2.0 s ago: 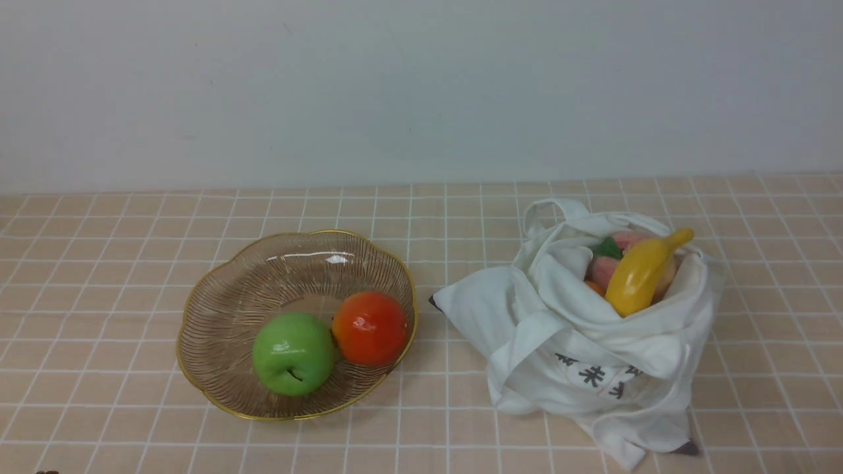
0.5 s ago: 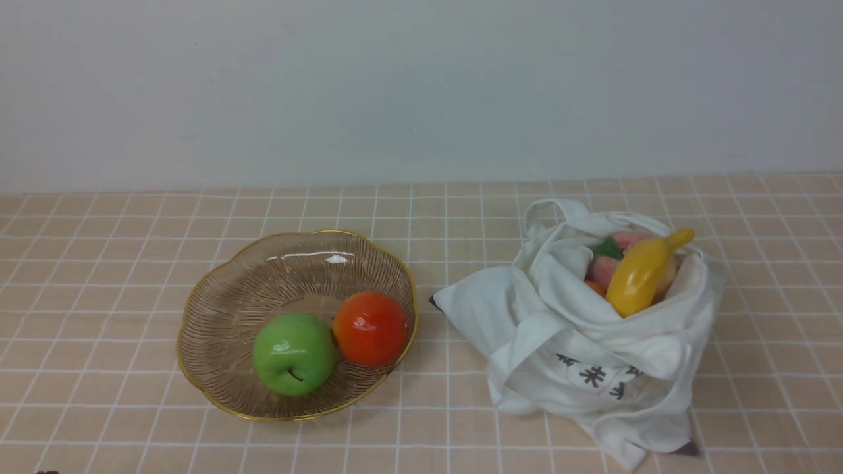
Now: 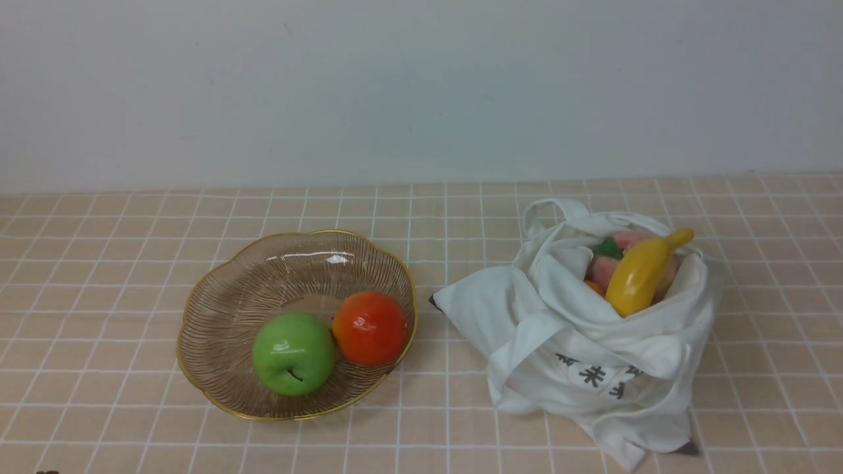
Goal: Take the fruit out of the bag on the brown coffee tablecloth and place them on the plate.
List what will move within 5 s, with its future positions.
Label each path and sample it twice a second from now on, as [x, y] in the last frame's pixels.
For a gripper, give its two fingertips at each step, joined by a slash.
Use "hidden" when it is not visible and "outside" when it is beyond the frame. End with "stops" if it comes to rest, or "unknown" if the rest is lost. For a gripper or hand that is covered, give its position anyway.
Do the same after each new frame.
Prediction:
yellow banana: [640, 275] [640, 275] [640, 275] [636, 270] [655, 217] [648, 71] [368, 161] [290, 226] [300, 264] [288, 287] [279, 306]
pink peach with green leaf: [631, 266] [631, 266] [631, 266] [632, 263] [635, 252] [635, 249] [635, 249] hidden [635, 249] stops
robot's right gripper: outside [727, 219]/[728, 219] [634, 261]/[679, 265] [618, 255]/[649, 261] [645, 162]/[679, 167] outside [317, 146]/[357, 132] [265, 198]/[300, 185] [259, 244]/[302, 225] [273, 202]/[334, 179] [539, 12]/outside

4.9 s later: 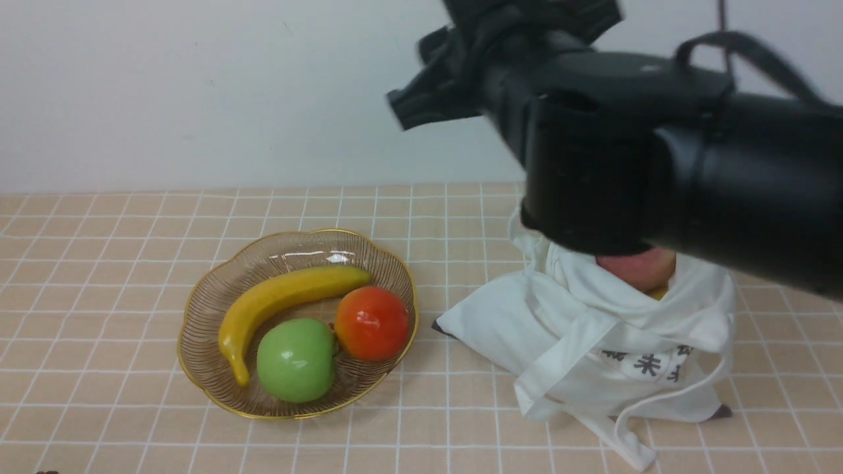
robot's right gripper: [455, 44]/[497, 21] [631, 11]/[631, 11] [592, 34]/[592, 34] outside [636, 36]/[636, 36] [487, 313]/[487, 313] [546, 300]/[546, 300] [575, 258]/[575, 258] [518, 185]/[518, 185] [390, 351]/[390, 351] [501, 268]/[501, 268]

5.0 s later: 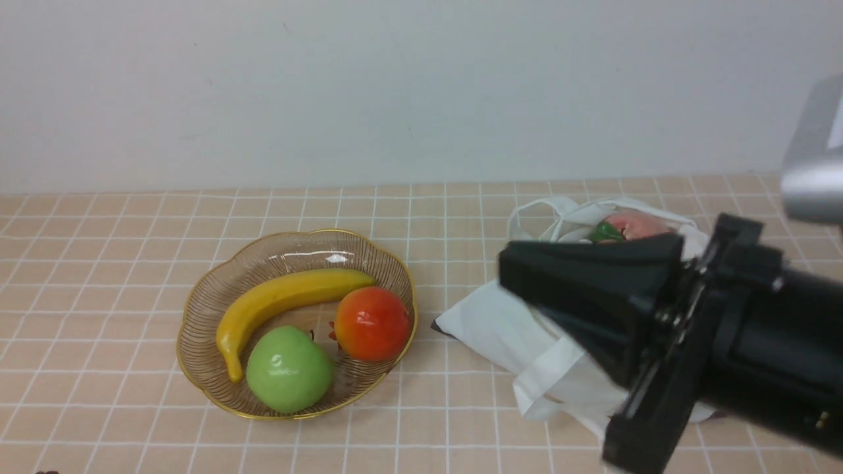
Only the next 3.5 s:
robot's right gripper: [501, 268]/[501, 268] outside outside outside outside outside stops

